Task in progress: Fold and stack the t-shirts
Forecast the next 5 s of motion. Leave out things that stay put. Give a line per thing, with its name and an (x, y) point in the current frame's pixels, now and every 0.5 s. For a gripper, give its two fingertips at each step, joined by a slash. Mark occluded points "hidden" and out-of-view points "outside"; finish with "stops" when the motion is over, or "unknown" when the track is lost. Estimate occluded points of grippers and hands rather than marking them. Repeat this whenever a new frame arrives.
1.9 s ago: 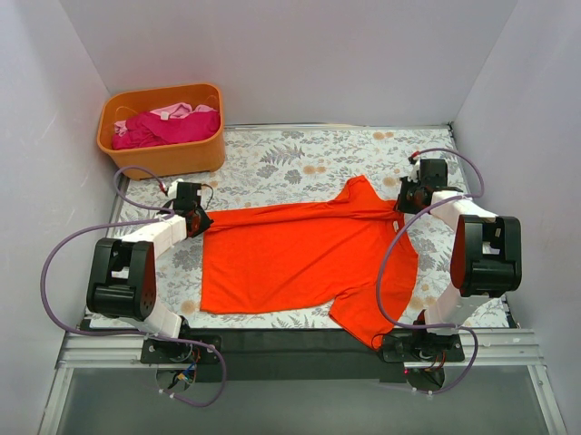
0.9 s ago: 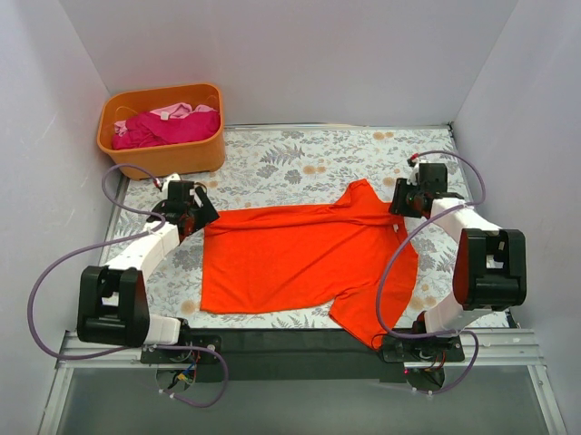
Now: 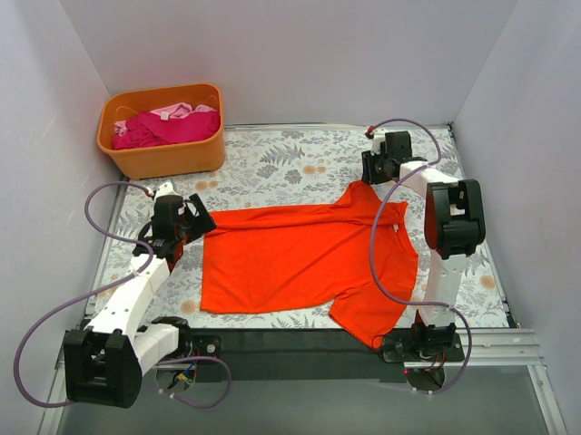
robot's left gripper: (188, 232)/(212, 219) (189, 236)/(212, 224) (189, 235)/(211, 223) (205, 231)/(227, 223) (271, 226)/(295, 227) (260, 221)/(285, 219) (230, 218)/(257, 217) (194, 227)/(221, 221) stops
robot's right gripper: (363, 180)/(372, 178) (366, 184)/(367, 183) (365, 187)/(367, 186) (371, 212)/(372, 212) (369, 230)/(370, 230) (366, 255)/(367, 255) (354, 271)/(364, 269) (334, 256)/(343, 250) (334, 253)/(341, 248) (339, 250)/(342, 248) (325, 251)/(326, 251)

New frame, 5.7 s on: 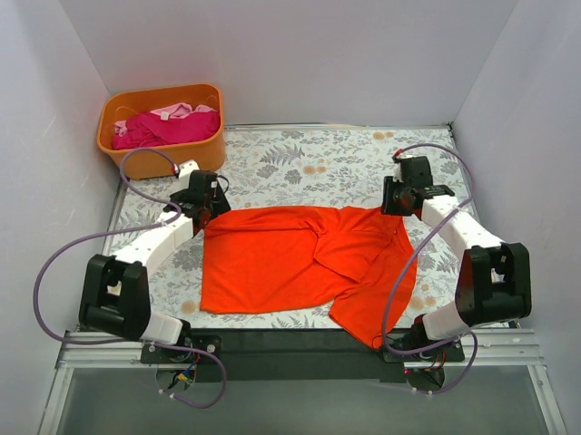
robot's left gripper: (196, 216)/(220, 205) (208, 214)/(229, 205) (208, 217)/(229, 209) (208, 215)/(229, 206) (199, 214)/(222, 200) (201, 236)/(221, 219) (206, 242)/(223, 224) (208, 242)/(223, 225) (209, 240)/(219, 229) (207, 243)/(212, 238) (198, 243)/(205, 236)
robot's right gripper: (381, 210)/(391, 210) (403, 201)/(412, 205) (405, 209)/(406, 209) (408, 202)/(415, 206) (354, 191)/(366, 189) (311, 218)/(317, 211) (310, 223)/(313, 217) (312, 223)/(312, 222) (316, 224)/(316, 223) (315, 231)/(318, 226) (334, 216)/(342, 209)

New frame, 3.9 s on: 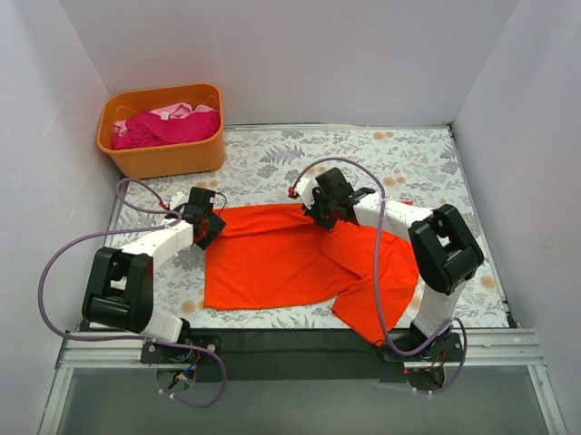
robot's left gripper: (209, 240)/(220, 228) (208, 243)/(212, 238) (199, 243)/(205, 237) (190, 227)/(209, 209) (212, 225)/(230, 211) (211, 212)/(229, 199) (198, 197)/(221, 183) (189, 235)/(213, 223) (272, 232)/(294, 225) (302, 237)/(322, 231) (308, 240)/(325, 236)
robot's right gripper: (316, 224)/(316, 223) (316, 230)/(318, 226) (331, 219)/(338, 212) (377, 199)/(388, 199) (388, 209)/(398, 212) (395, 202)/(405, 204) (354, 202)/(363, 199) (326, 245)/(333, 240) (350, 257)/(358, 252) (353, 268)/(362, 263) (360, 268)/(361, 268)

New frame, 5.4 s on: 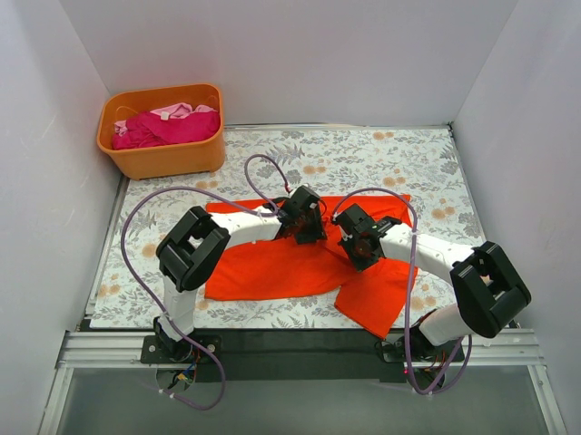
orange t-shirt: (316, 253) (316, 253) (316, 253) (316, 253) (316, 253) (319, 243) (321, 232) stops
robot's left gripper: (316, 241)/(327, 238) (320, 243)/(323, 242) (321, 249)/(324, 247) (305, 247)/(321, 241) (239, 212)/(253, 204) (228, 213)/(240, 206) (232, 192)/(247, 185) (207, 214)/(236, 197) (205, 275)/(226, 260) (219, 272)/(225, 267) (220, 269)/(223, 266)
robot's right gripper: (360, 268)/(361, 267) (362, 267)/(363, 267) (366, 268)/(368, 267) (364, 264)/(374, 259) (377, 221)/(387, 222) (384, 209)/(393, 212) (389, 187)/(399, 189) (413, 169)/(432, 173) (406, 198)/(437, 207) (404, 221)/(427, 229) (410, 238)/(427, 245)

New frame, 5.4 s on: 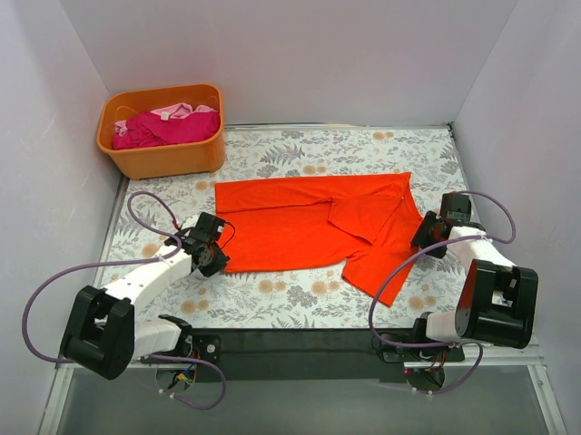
orange t-shirt: (321, 228) (321, 228) (321, 226) (319, 218) (318, 214) (317, 214) (317, 214) (317, 214) (317, 213) stops
robot's left gripper: (219, 269)/(223, 267) (218, 268)/(221, 266) (211, 263)/(214, 261) (212, 244)/(215, 242) (213, 227)/(216, 225) (214, 225)/(217, 223) (206, 220)/(225, 207) (290, 240)/(315, 235) (326, 251)/(347, 249) (346, 251)/(354, 250) (345, 227)/(348, 226)
robot's right gripper: (413, 245)/(425, 251) (416, 248)/(417, 249) (423, 235)/(424, 235) (420, 217)/(421, 218) (417, 214)/(418, 215) (417, 219)/(419, 220) (411, 205)/(424, 210) (395, 250)/(407, 255) (391, 255)/(402, 260) (391, 256)/(395, 258) (394, 213)/(395, 214)

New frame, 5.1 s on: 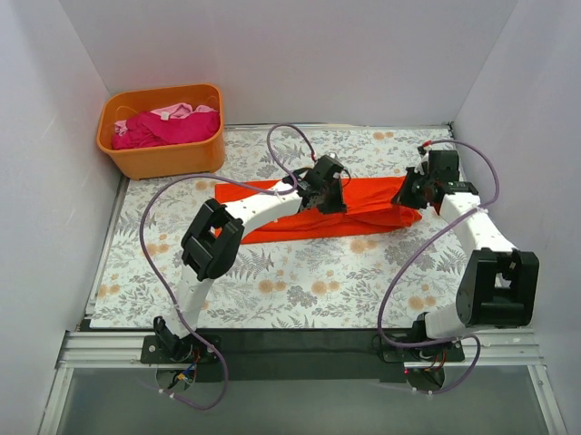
robot's left gripper: (344, 212)/(347, 212) (340, 193)/(344, 192) (321, 198)/(337, 192) (262, 191)/(286, 183) (213, 231)/(234, 221) (208, 238)/(230, 229) (212, 240)/(230, 233) (217, 241)/(220, 240) (214, 242)/(217, 241) (213, 245)/(216, 243) (212, 246)/(215, 245)
robot's right gripper: (393, 201)/(394, 201) (387, 182)/(388, 182) (385, 182)/(397, 184) (418, 205)/(427, 208) (412, 207)/(423, 211) (410, 213)/(421, 213) (406, 208)/(416, 207) (416, 211)/(417, 211) (426, 227)/(427, 227) (401, 214)/(412, 212) (387, 229)/(396, 223)

